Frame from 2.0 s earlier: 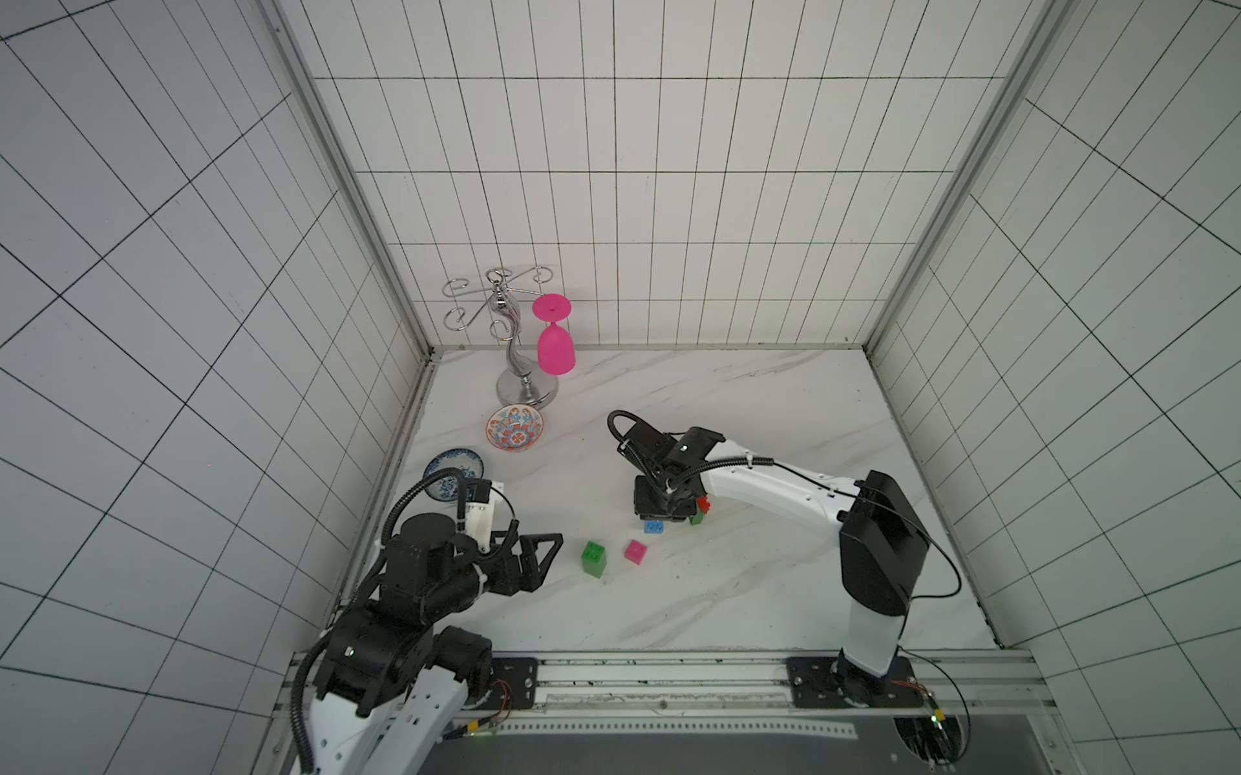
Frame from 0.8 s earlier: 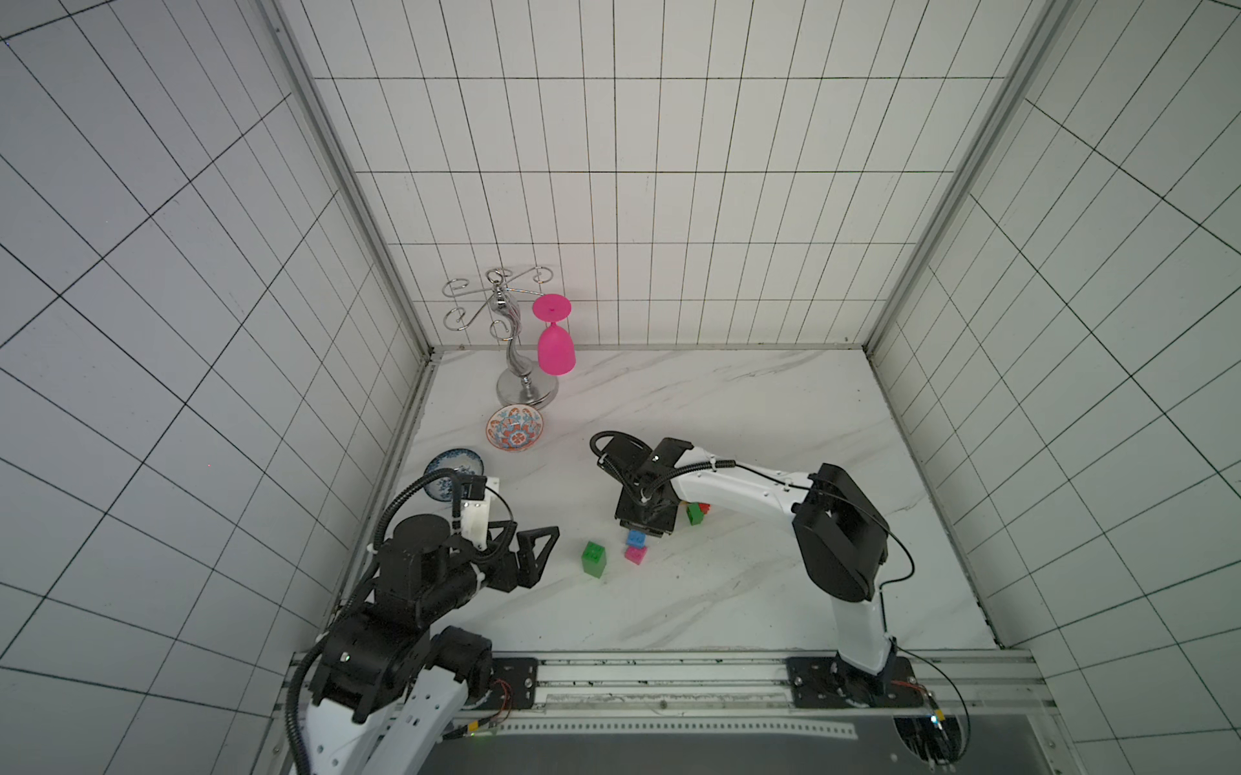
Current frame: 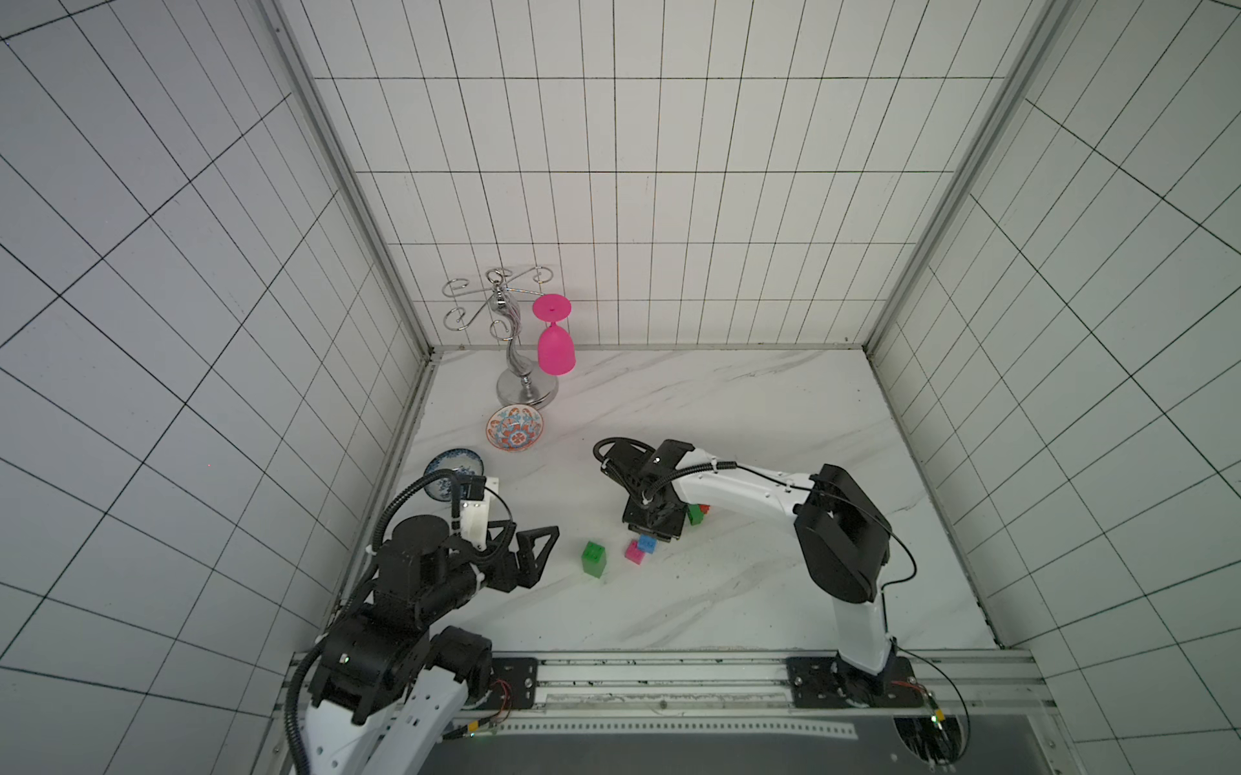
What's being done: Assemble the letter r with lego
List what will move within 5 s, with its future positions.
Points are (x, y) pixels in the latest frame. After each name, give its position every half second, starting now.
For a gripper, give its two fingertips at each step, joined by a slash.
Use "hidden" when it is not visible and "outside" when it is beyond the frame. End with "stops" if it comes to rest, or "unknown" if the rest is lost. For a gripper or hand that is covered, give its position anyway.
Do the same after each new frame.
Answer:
pink lego brick: (634, 552) (632, 548) (630, 548) (632, 550) (632, 548) (634, 548) (638, 548) (647, 550) (666, 561) stops
robot's right gripper: (643, 530)/(658, 535) (640, 527)/(655, 533) (638, 527)/(653, 532) (632, 524)/(647, 530) (631, 524)/(646, 529) (635, 525)/(650, 528) (634, 522)/(650, 524) (639, 525)/(655, 524) (647, 541)/(661, 532) (640, 557)/(661, 540) (647, 560)/(676, 540)

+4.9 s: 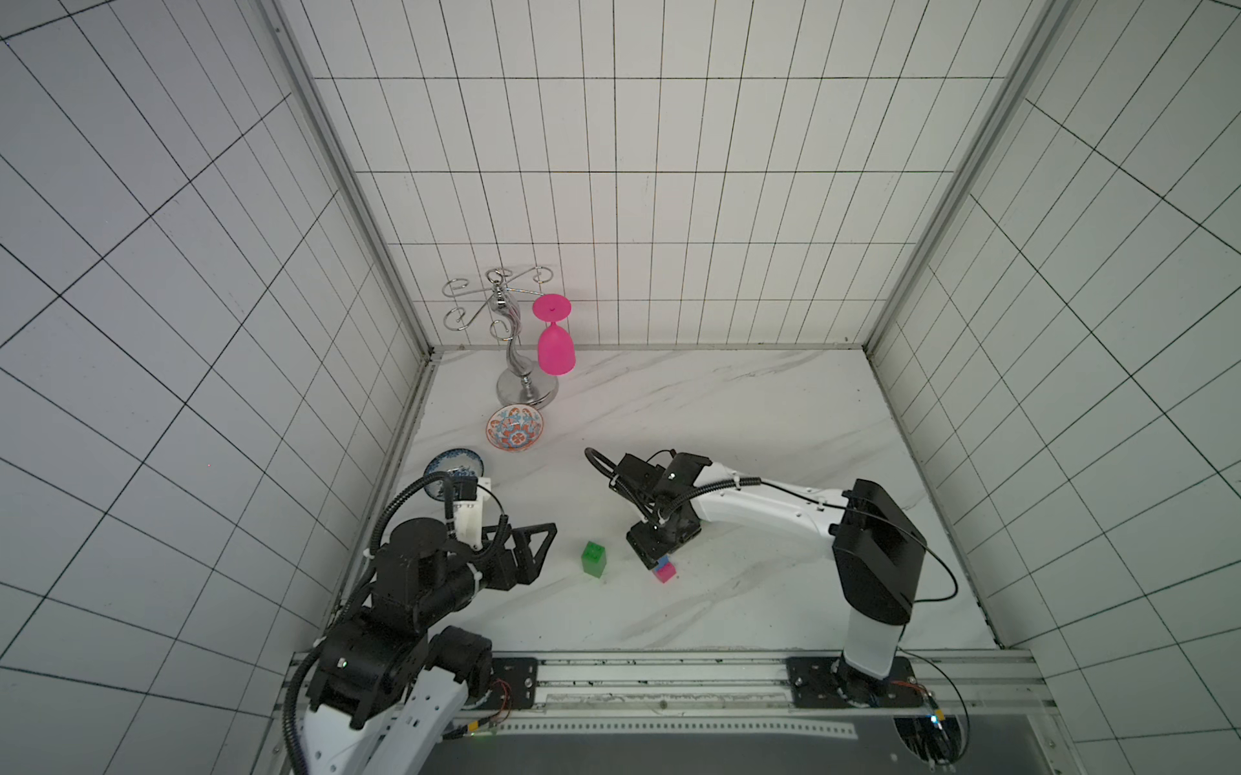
blue lego brick: (655, 554) (650, 552) (654, 554) (654, 554) (650, 531) (632, 546) (615, 556) (605, 556) stops
robot's left gripper: (512, 527)/(554, 527) (512, 528)/(554, 526) (513, 530)/(554, 527) (514, 532)/(555, 529) (520, 550)/(562, 538) (537, 559)/(574, 542) (548, 554)/(582, 539) (561, 553)/(585, 541) (568, 554)/(585, 544) (577, 547)/(587, 541) (582, 544)/(589, 539)
robot's right gripper: (644, 559)/(672, 539) (654, 571)/(682, 552) (653, 569)/(672, 556) (654, 568)/(668, 558) (655, 551)/(668, 540) (637, 562)/(647, 548) (619, 573)/(628, 557) (608, 573)/(617, 557) stops

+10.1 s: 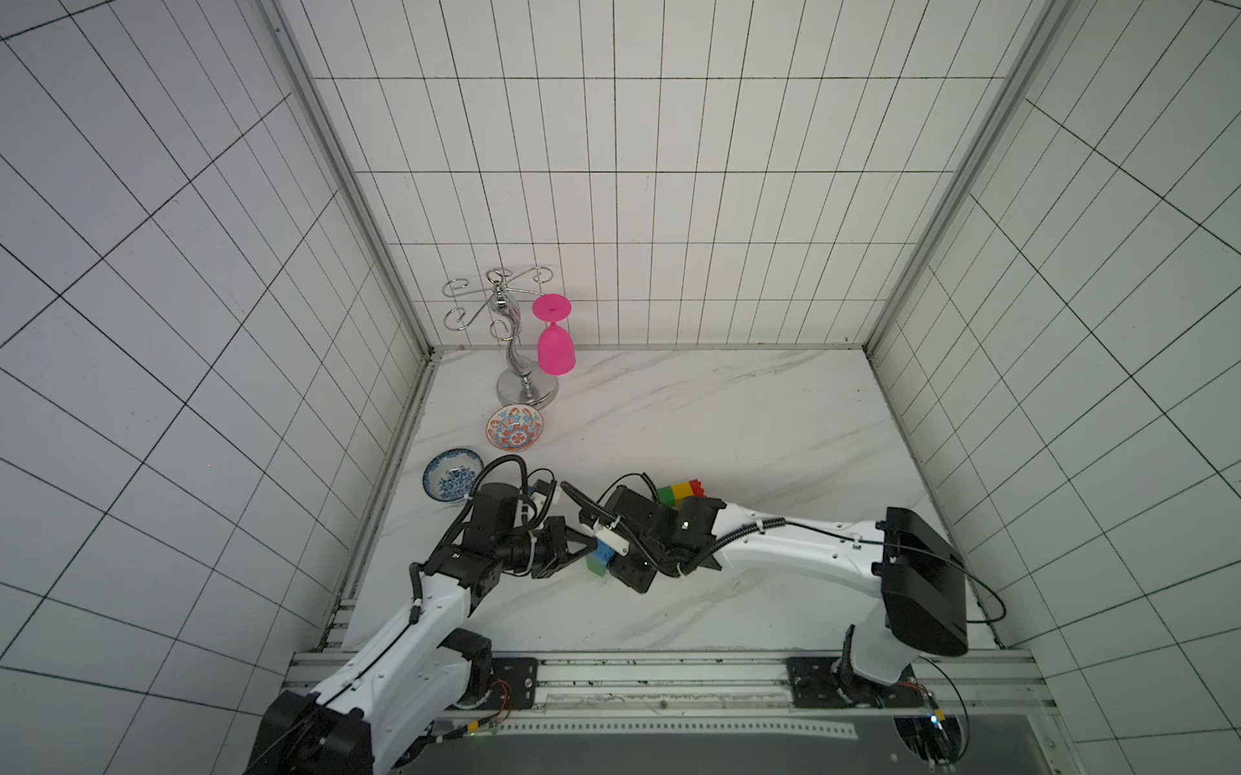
blue lego brick: (613, 558) (611, 557) (609, 557) (609, 557) (609, 556) (609, 556) (611, 556) (620, 549) (635, 544) stops
robot's left gripper: (595, 547)/(595, 546) (594, 546)/(594, 545) (596, 545)/(596, 544) (600, 538)/(601, 538) (587, 499)/(596, 490) (500, 525)/(535, 508) (494, 532)/(532, 518) (495, 536)/(533, 522) (499, 538)/(536, 524) (517, 520)/(550, 505) (552, 425)/(597, 423)
robot's right gripper: (613, 575)/(625, 552) (603, 560)/(618, 534) (607, 555)/(620, 535) (607, 554)/(621, 534) (611, 545)/(633, 521) (593, 556)/(620, 532) (588, 563)/(613, 543) (588, 557)/(605, 548) (597, 534)/(617, 536) (647, 471)/(679, 459) (783, 459)/(842, 451)

